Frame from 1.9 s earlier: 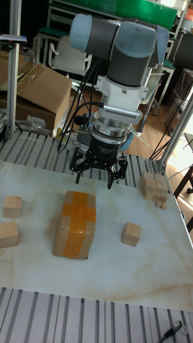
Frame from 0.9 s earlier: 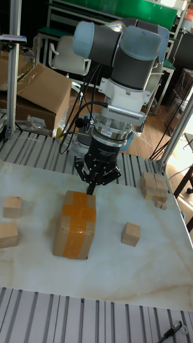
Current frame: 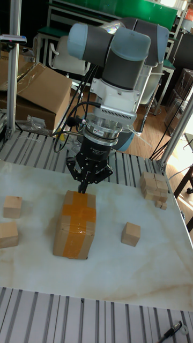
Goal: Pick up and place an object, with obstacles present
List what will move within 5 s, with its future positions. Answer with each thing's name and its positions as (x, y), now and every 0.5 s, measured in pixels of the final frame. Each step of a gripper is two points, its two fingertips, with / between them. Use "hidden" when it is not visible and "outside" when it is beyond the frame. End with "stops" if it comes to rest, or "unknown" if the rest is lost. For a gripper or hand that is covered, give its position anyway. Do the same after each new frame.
black two-finger gripper: (79, 192)/(84, 193) (70, 188)/(74, 189) (60, 185)/(65, 186) (45, 182)/(58, 184) (34, 180)/(52, 183) (27, 181)/(48, 184) (13, 183)/(35, 185) (8, 187)/(28, 189) (3, 191)/(21, 193) (1, 195)/(20, 198) (1, 199)/(23, 201)

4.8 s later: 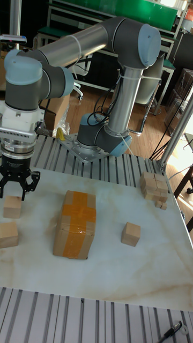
wooden cube: (13, 207) (13, 207) (13, 207) (12, 207) (12, 205) (21, 193) (31, 181) (48, 174) (68, 171) (87, 186) (107, 200)
black two-finger gripper: (1, 198)/(23, 200) (1, 201)/(23, 203) (1, 204)/(22, 205) (1, 206)/(22, 207) (2, 205)/(22, 205) (11, 192)/(31, 193) (21, 180)/(41, 182) (38, 172)/(59, 174) (59, 169)/(79, 171) (79, 184)/(99, 185) (99, 198)/(119, 199)

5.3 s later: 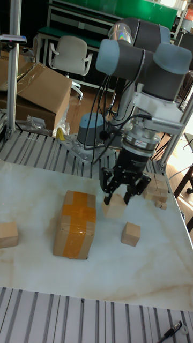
wooden cube: (114, 206) (121, 219) (128, 231) (130, 241) (132, 250) (134, 256) (135, 263) (135, 264) stops
black two-finger gripper: (107, 204)/(126, 205) (113, 216)/(133, 218) (119, 229)/(139, 232) (122, 239)/(141, 243) (124, 248)/(143, 253) (125, 255)/(145, 258) (127, 262)/(147, 264) (128, 255)/(145, 257) (129, 244)/(142, 246) (129, 236)/(138, 237) (128, 231)/(132, 232)

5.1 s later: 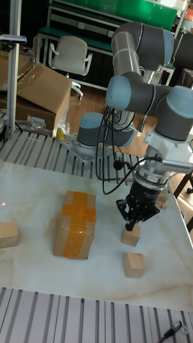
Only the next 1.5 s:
black two-finger gripper: (128, 230)/(131, 231) (133, 223)/(136, 224) (138, 215)/(141, 216) (142, 209)/(145, 210)

